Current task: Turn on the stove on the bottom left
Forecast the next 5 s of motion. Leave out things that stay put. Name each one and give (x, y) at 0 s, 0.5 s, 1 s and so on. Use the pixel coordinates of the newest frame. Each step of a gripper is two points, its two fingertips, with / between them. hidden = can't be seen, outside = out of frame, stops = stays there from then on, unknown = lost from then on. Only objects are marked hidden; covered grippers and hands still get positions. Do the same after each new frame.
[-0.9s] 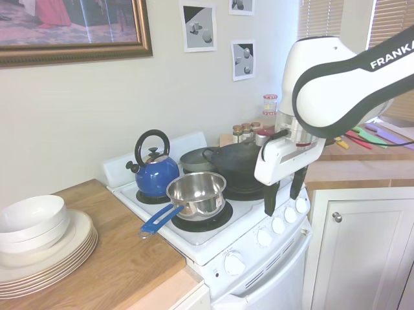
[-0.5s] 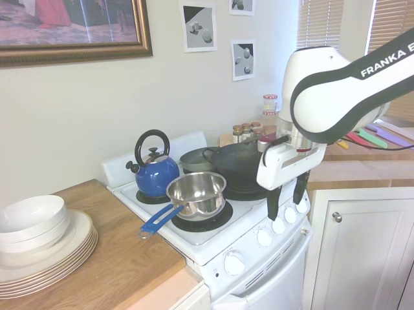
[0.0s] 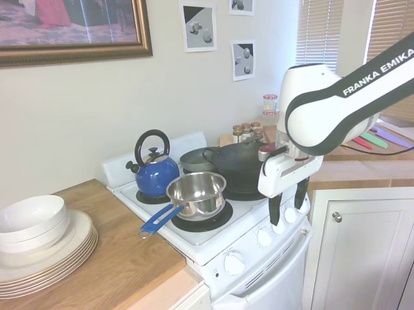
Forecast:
gripper: (296, 205)/(277, 217) (285, 206)/(267, 218) (282, 206)/(264, 219) (280, 209)/(267, 219) (275, 214)/(269, 219) (273, 222)/(273, 222) (273, 224)/(273, 224) (271, 224)/(271, 224) (270, 227)/(270, 227) (265, 229)/(265, 229) (263, 236)/(263, 236)

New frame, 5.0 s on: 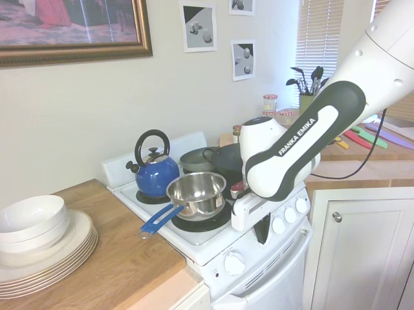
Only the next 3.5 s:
gripper: (263, 236)/(263, 236) (265, 238)/(265, 238) (266, 243)/(266, 243) (265, 247)/(265, 247) (260, 249)/(260, 249) (264, 243)/(264, 243) (271, 236)/(271, 236) (273, 231)/(270, 233)

